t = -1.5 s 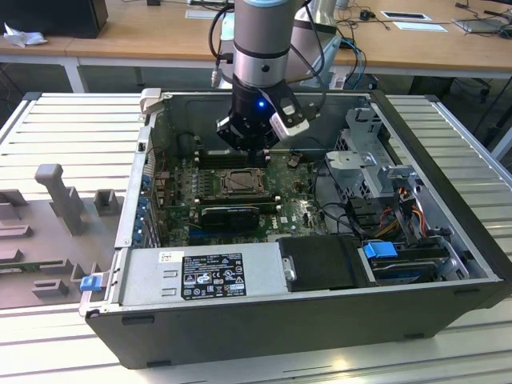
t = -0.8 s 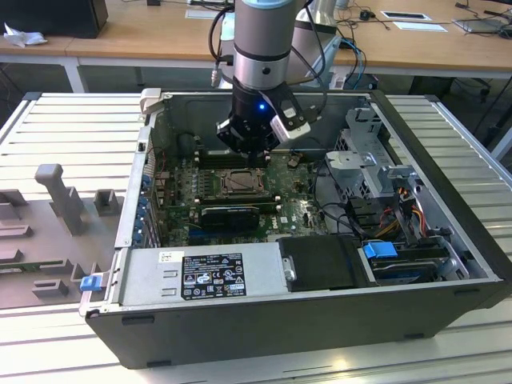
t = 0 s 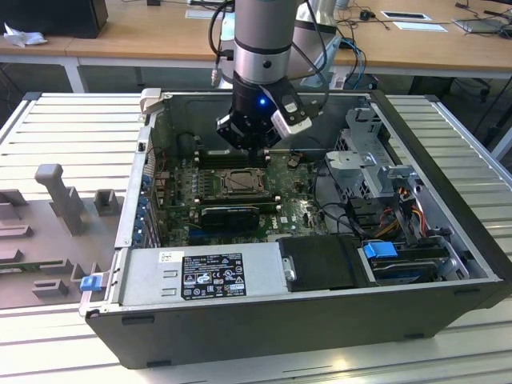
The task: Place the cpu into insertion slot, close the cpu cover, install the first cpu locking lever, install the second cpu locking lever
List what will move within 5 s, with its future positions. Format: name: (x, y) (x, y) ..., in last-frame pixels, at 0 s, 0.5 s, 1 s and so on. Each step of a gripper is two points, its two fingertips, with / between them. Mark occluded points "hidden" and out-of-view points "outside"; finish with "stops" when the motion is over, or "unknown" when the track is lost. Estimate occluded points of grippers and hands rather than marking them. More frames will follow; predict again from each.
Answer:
gripper: (252, 164)/(251, 164) (252, 165)/(252, 165) (252, 166)/(252, 166) (252, 168)/(252, 168) (252, 170)/(252, 170) (252, 171)/(252, 171) (252, 172)/(252, 172) (252, 173)/(252, 173) (252, 175)/(252, 175) stops

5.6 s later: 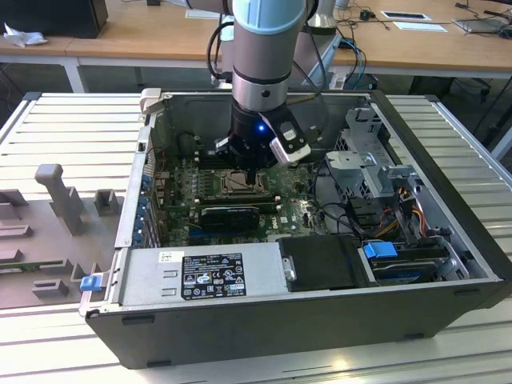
gripper: (251, 183)/(250, 183) (251, 185)/(251, 185) (251, 185)/(251, 185) (249, 186)/(249, 187) (244, 188)/(244, 188) (237, 186)/(237, 186) (233, 188)/(233, 188) (229, 192)/(229, 192) (225, 196)/(225, 196) (222, 196)/(221, 196) (220, 195)/(220, 195)

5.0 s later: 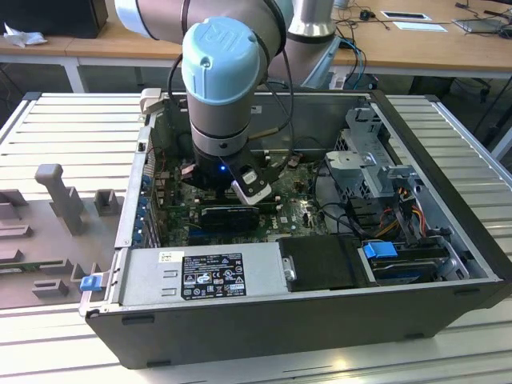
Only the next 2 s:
gripper: (220, 195)/(220, 195) (220, 196)/(220, 196) (220, 195)/(219, 195) (219, 191)/(219, 191) (219, 183)/(219, 183)

